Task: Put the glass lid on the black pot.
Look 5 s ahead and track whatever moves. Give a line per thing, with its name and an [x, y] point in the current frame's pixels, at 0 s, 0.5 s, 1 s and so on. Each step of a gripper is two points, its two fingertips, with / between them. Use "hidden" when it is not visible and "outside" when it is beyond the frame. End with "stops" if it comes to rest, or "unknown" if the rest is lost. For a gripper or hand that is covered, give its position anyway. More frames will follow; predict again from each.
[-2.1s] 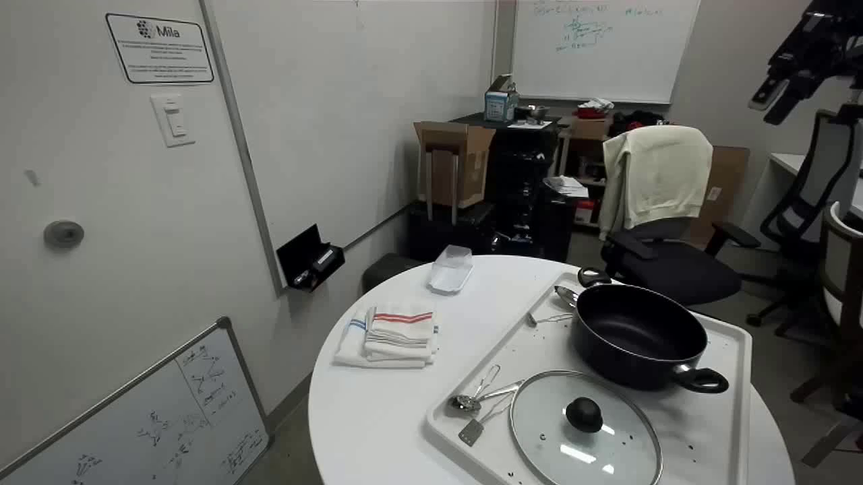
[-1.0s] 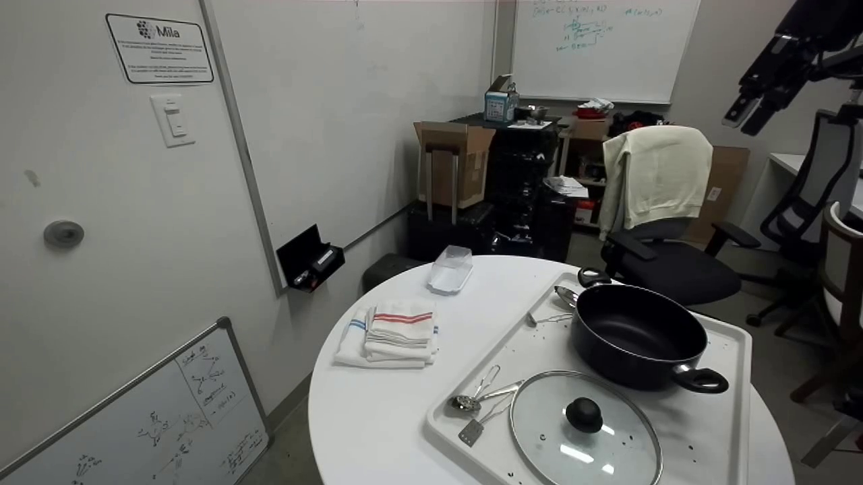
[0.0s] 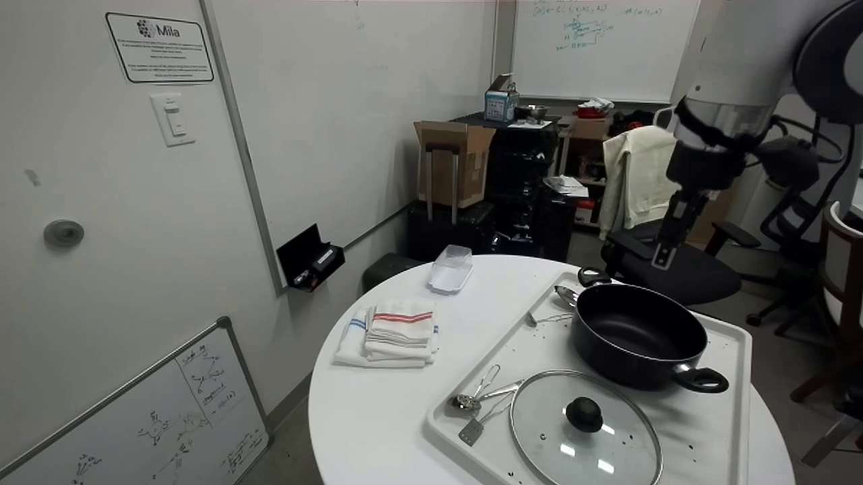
glass lid with black knob: [585, 430] [585, 430] [585, 430] [585, 430] [585, 430] [585, 430] [584, 428] [587, 425] [597, 418] [611, 408] [619, 386]
gripper: [672, 244]/[658, 267] [629, 293]/[616, 326] [605, 343]/[595, 382] [599, 370]/[588, 411] [595, 380]/[583, 420] [593, 386]/[581, 423] [587, 396]/[580, 417] [587, 393]/[581, 415] [599, 381]/[595, 403] [611, 367]/[608, 390] [619, 347]/[617, 369]

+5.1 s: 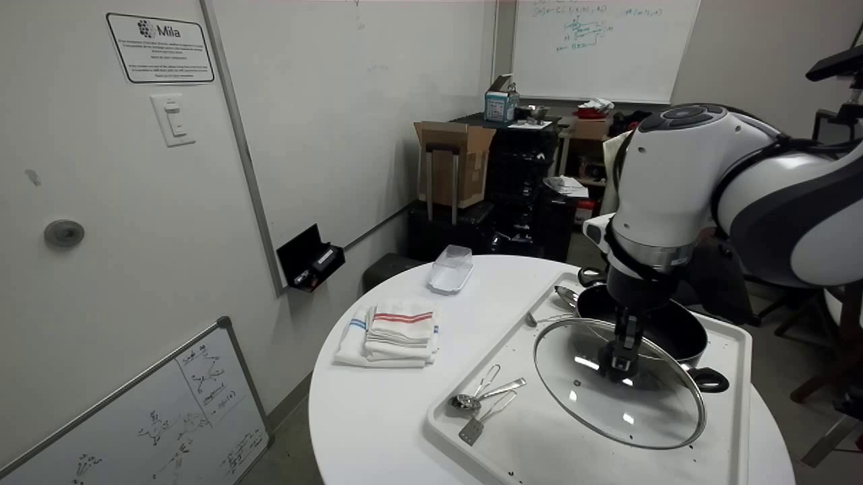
glass lid with black knob: [620, 383] [632, 351] [645, 326] [647, 312] [647, 303] [643, 309] [643, 317] stops
gripper: [620, 343]/[617, 364] [633, 316]/[627, 334] [649, 296]/[640, 310] [657, 280]/[645, 292] [656, 276]/[642, 286] [650, 284]/[636, 294] [650, 291]/[637, 301] stops

